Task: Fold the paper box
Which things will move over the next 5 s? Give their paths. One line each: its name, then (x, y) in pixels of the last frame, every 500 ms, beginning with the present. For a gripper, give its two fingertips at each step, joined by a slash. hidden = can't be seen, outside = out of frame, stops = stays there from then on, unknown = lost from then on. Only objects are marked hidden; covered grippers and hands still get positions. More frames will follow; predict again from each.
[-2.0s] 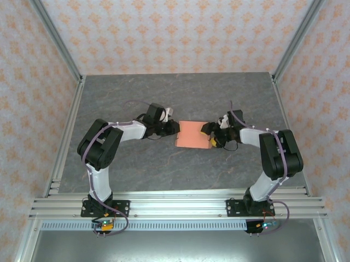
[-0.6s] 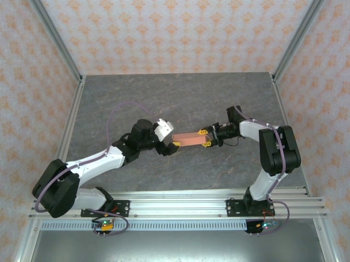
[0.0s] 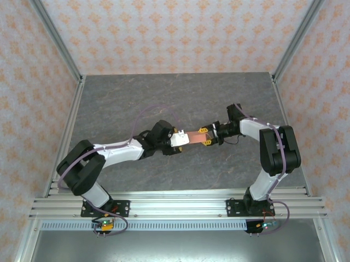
robot's left gripper: (177, 133)/(180, 147) (179, 134)/(181, 141) (179, 133)/(180, 140) (180, 134)/(181, 142) (181, 133)/(182, 141) (181, 132)/(183, 140) (179, 129)/(181, 137) (169, 123)/(176, 133) (160, 123)/(168, 127) (175, 121)/(181, 124) (178, 123)/(183, 126)
robot's right gripper: (200, 134)/(202, 141) (204, 125)/(207, 138) (220, 122)/(227, 126) (209, 129)/(213, 129) (208, 127)/(209, 127) (209, 126)/(209, 126) (208, 125)/(208, 125) (205, 128)/(205, 128) (207, 127)/(208, 127) (212, 127)/(212, 127) (214, 128)/(214, 128)

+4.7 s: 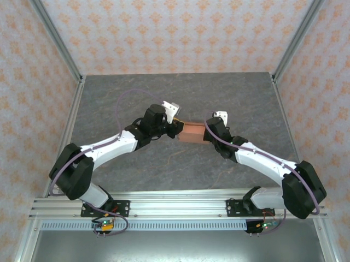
robot's left gripper: (180, 122)/(183, 124) (180, 125)/(182, 126) (182, 123)/(185, 125) (180, 121)/(185, 125) (177, 120)/(183, 125) (179, 122)/(184, 126) (181, 123)/(182, 124) (183, 125)/(184, 125) (184, 125)/(185, 125) (185, 125)/(185, 125) (186, 128)/(187, 129)
robot's right gripper: (213, 127)/(213, 127) (214, 128)/(214, 128) (214, 128)/(214, 128) (214, 128)/(214, 128) (214, 128)/(215, 128) (215, 128)/(215, 128) (215, 128)/(215, 128) (216, 128)/(216, 128) (216, 129)/(216, 129) (217, 129)/(217, 129) (214, 133)/(221, 134)

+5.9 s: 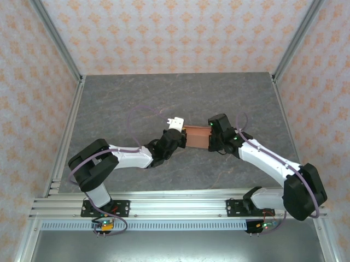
pink paper box: (198, 137) (194, 130) (192, 128) (192, 128) (194, 128) (195, 128) (198, 130) stops
robot's left gripper: (182, 128)/(183, 128) (173, 128)/(187, 133) (167, 112)/(183, 115) (169, 123)/(182, 125) (168, 121)/(182, 124) (169, 120)/(182, 123) (176, 129)/(190, 139) (154, 107)/(173, 116) (101, 122)/(122, 119) (106, 122)/(126, 122) (107, 122)/(126, 121)
robot's right gripper: (211, 124)/(211, 141) (205, 124)/(205, 131) (201, 121)/(201, 128) (201, 120)/(202, 128) (207, 116)/(211, 127) (207, 117)/(213, 129) (216, 113)/(220, 129) (234, 101)/(249, 113) (244, 118)/(264, 124) (241, 119)/(260, 125) (239, 121)/(257, 126)

